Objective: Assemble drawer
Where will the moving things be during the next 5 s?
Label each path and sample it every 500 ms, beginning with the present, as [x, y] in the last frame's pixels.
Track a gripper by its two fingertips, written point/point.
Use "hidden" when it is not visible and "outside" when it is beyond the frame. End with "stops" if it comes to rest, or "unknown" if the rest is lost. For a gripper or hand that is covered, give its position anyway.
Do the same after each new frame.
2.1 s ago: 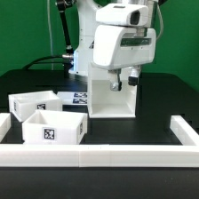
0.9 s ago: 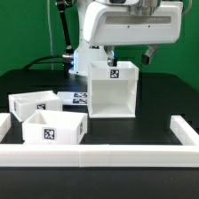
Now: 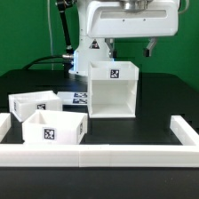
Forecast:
white drawer housing: [113, 89] [113, 89] [113, 89] [113, 89] [111, 89] [111, 89] [117, 95] [127, 104] [129, 110] [134, 109] [139, 107]
gripper: [116, 57]/[144, 56] [117, 63]/[143, 61] [117, 70]/[142, 69] [121, 72]/[140, 71] [130, 72]/[131, 72] [130, 72]/[131, 72] [138, 77]/[139, 77] [150, 86]/[152, 86] [154, 89]/[156, 89] [156, 88]/[158, 88] [166, 89]/[168, 89]

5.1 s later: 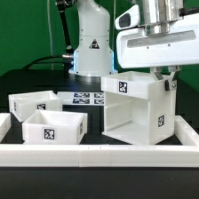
white drawer housing: [140, 107] [147, 105] [155, 104] [161, 110] [165, 115] [166, 117] stops
gripper: [166, 90]/[168, 90] [168, 88]/[169, 88] [169, 87]/[170, 87] [177, 93]/[178, 93] [182, 98]/[183, 98] [176, 97]/[185, 98] [146, 76]/[173, 72] [137, 72]/[167, 67] [117, 75]/[154, 69] [86, 79]/[121, 76] [65, 92]/[99, 89]

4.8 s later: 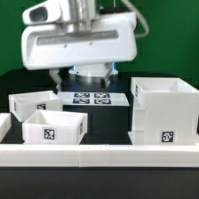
white drawer with knob: [55, 128] [55, 128] [55, 128] [55, 128] [55, 128] [54, 128] [52, 128] [53, 118] [59, 116] [69, 120] [77, 123]
gripper: [63, 92]/[98, 89] [63, 95]/[97, 92] [57, 118]/[89, 117] [57, 120]/[89, 120] [62, 131]/[94, 131] [68, 131]/[88, 131] [77, 131]/[79, 131] [74, 121]/[76, 121] [74, 116]/[76, 116] [79, 117]/[80, 116] [81, 119]/[82, 118]

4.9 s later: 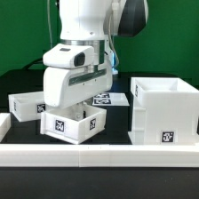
white drawer with knob: [74, 123] [90, 124] [96, 127] [104, 130] [108, 131] [109, 132] [107, 132] [95, 132] [99, 133] [113, 133] [118, 134]
gripper: [81, 118]/[82, 118] [90, 119]/[91, 118] [94, 121]/[94, 120] [103, 124]/[103, 124] [103, 125]/[104, 125] [103, 126]/[103, 125] [101, 126]/[101, 125] [86, 127]/[86, 126] [95, 126]/[95, 126] [104, 127]/[104, 126] [108, 129]/[108, 128]

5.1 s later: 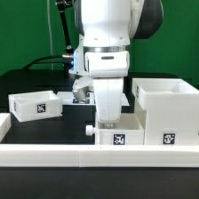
white drawer with knob: [118, 134] [117, 135] [118, 135] [117, 136] [115, 136] [111, 137] [113, 137] [113, 137] [115, 137] [116, 136] [117, 136]
gripper: [108, 129]/[108, 128] [107, 130]/[107, 129] [107, 130]/[107, 129] [107, 130]/[106, 129] [104, 130]/[104, 129] [103, 130]/[103, 129] [103, 130]/[103, 129] [105, 131]/[105, 130] [107, 131]/[107, 130] [107, 131]/[107, 130] [105, 131]/[105, 130]

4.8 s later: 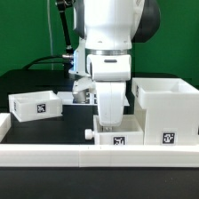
white drawer with knob: [118, 136] [117, 136] [117, 135] [114, 134] [111, 134] [114, 135] [109, 133] [107, 131] [109, 131] [111, 132] [117, 134]
gripper: [106, 131]/[106, 130] [105, 131]/[105, 130] [105, 131]/[105, 130] [103, 131]/[103, 130] [98, 129]/[98, 128] [102, 131]/[102, 130] [100, 130]/[99, 129] [100, 126]/[100, 125] [100, 127]/[100, 126] [103, 128]/[103, 127] [104, 129]/[104, 128]

